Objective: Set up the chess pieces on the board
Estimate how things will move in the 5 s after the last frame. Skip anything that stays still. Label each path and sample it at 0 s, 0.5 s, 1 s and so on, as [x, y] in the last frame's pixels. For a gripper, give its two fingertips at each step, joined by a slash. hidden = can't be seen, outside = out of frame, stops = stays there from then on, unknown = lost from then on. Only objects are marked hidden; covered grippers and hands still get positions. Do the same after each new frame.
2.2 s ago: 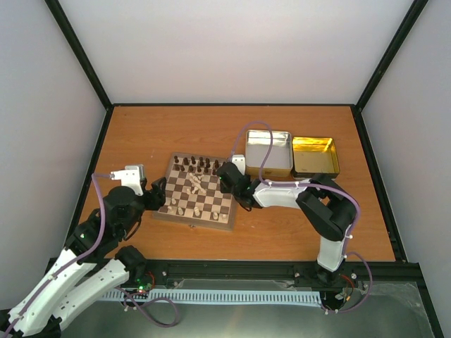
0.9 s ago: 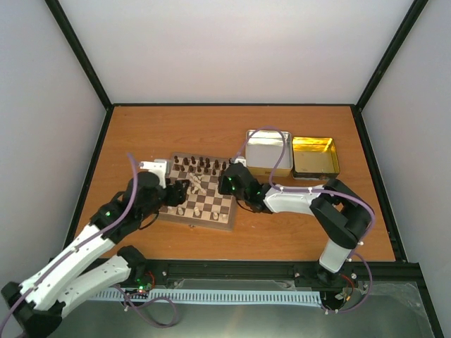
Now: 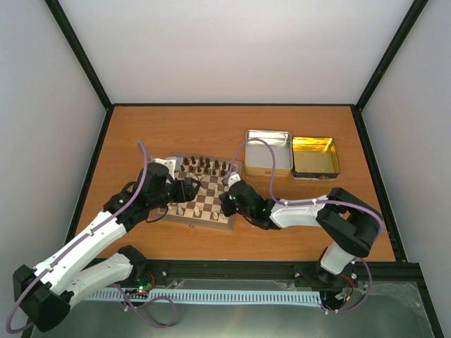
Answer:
robot's left gripper: [183, 184]/[200, 183] [183, 184]/[199, 183] [182, 184]/[198, 183] [181, 185]/[197, 184] [181, 185]/[197, 184] [181, 185]/[197, 184] [198, 185]/[214, 183] [216, 189]/[222, 187] [219, 194]/[223, 192] [216, 187]/[217, 187] [222, 196]/[224, 197]
robot's right gripper: [219, 197]/[222, 196] [221, 202]/[224, 201] [221, 203]/[227, 200] [226, 206]/[234, 204] [224, 207]/[231, 204] [227, 205]/[230, 204] [224, 193]/[227, 191] [220, 196]/[223, 193] [219, 197]/[222, 194] [222, 200]/[234, 191] [253, 196]/[268, 198]

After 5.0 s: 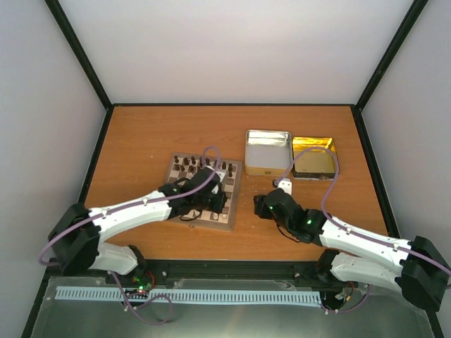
robot's left gripper: [224, 198]/[226, 199] [224, 203]/[226, 204] [225, 205]/[228, 206] [224, 206]/[227, 208] [221, 196]/[229, 199] [184, 173]/[195, 174] [166, 179]/[177, 177] [166, 181]/[177, 180] [176, 183]/[192, 183] [198, 184]/[213, 186] [212, 184]/[223, 186]
robot's right gripper: [255, 197]/[271, 200] [258, 200]/[273, 204] [257, 202]/[273, 206] [257, 202]/[273, 206] [255, 200]/[270, 204] [222, 190]/[237, 190] [212, 187]/[224, 187] [216, 186]/[222, 186] [218, 183]/[222, 184] [216, 178]/[219, 181] [223, 175]/[225, 179]

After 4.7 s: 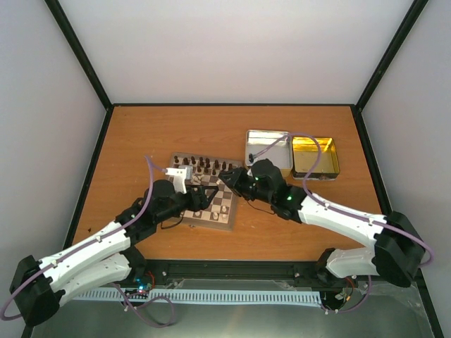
white chess pawn: [219, 181] [223, 181] [223, 182] [223, 182] hidden hidden hidden hidden [216, 208] stops
robot's left gripper: [205, 187]/[218, 188] [215, 183]/[224, 184] [219, 185]/[223, 185] [219, 184]/[222, 184] [220, 181]/[222, 181] [209, 197]/[212, 197] [213, 203]/[216, 204] [216, 204]/[218, 205] [215, 207]/[217, 208] [213, 206]/[218, 209] [209, 189]/[221, 194]
robot's right gripper: [220, 175]/[223, 177] [223, 175]/[224, 179] [223, 176]/[224, 179] [222, 176]/[224, 179] [223, 175]/[225, 182] [249, 175]/[258, 186] [263, 182]/[274, 193] stops

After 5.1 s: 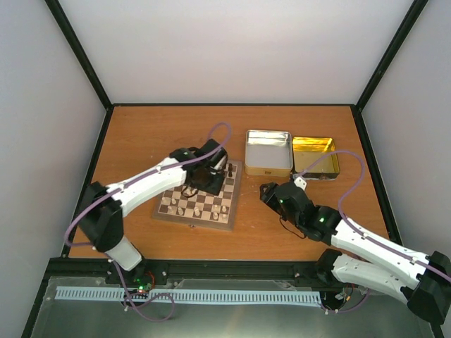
robot's left gripper: [205, 184]/[219, 189] [196, 186]/[213, 185] [199, 191]/[213, 188] [202, 192]/[208, 190] [198, 191]/[208, 189] [197, 192]/[201, 191] [199, 194]/[203, 193] [206, 197]/[210, 197] [214, 194]/[217, 195] [213, 200]/[216, 201] [215, 198]/[218, 200]
robot's right gripper: [262, 186]/[274, 195] [258, 189]/[270, 198] [258, 188]/[271, 197] [258, 188]/[271, 197] [258, 188]/[271, 197] [258, 188]/[271, 197] [257, 188]/[270, 197] [245, 190]/[259, 196] [222, 188]/[234, 192] [219, 184]/[229, 189] [222, 184]/[228, 187]

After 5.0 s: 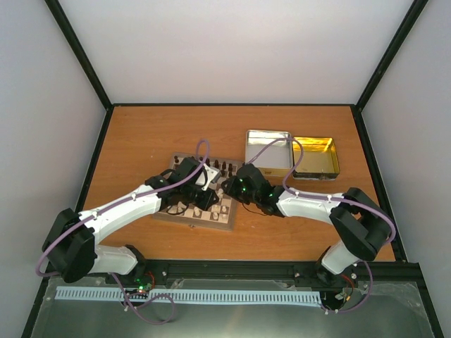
tall white chess piece: hidden hidden [223, 187] [225, 189] [226, 182] [226, 179] [225, 178] [225, 177] hidden hidden hidden
robot's left gripper: [215, 198]/[218, 200] [211, 194]/[214, 195] [215, 195]/[218, 197] [221, 193]/[223, 195] [218, 185]/[229, 191] [216, 177]/[223, 177] [220, 178]/[223, 177] [221, 179]/[222, 178] [209, 196]/[213, 196] [202, 209]/[206, 210] [204, 213]/[208, 214]
robot's right gripper: [222, 184]/[228, 188] [222, 187]/[229, 190] [221, 180]/[232, 183] [220, 183]/[223, 184] [224, 175]/[224, 176] [223, 171]/[223, 173] [222, 170]/[221, 172] [223, 169]/[222, 175] [248, 173]/[255, 183] [260, 180]/[270, 191] [261, 182]/[272, 192]

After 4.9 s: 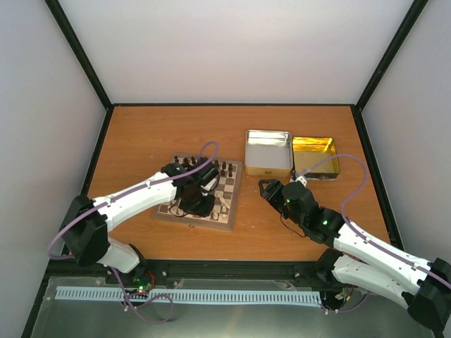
robot's left gripper: [205, 214]/[208, 215] [203, 214]/[207, 215] [202, 214]/[207, 215] [204, 214]/[208, 216] [195, 218]/[199, 219] [184, 212]/[187, 213] [186, 210]/[190, 210] [185, 204]/[192, 206] [179, 186]/[186, 187] [158, 172]/[173, 172] [146, 175]/[163, 174]
robot's right gripper: [261, 181]/[272, 191] [262, 183]/[273, 193] [262, 183]/[274, 193] [263, 183]/[274, 194] [262, 184]/[273, 194] [261, 185]/[273, 195] [262, 184]/[273, 195] [262, 184]/[273, 195] [256, 185]/[269, 193] [227, 181]/[241, 181] [213, 199]/[224, 194]

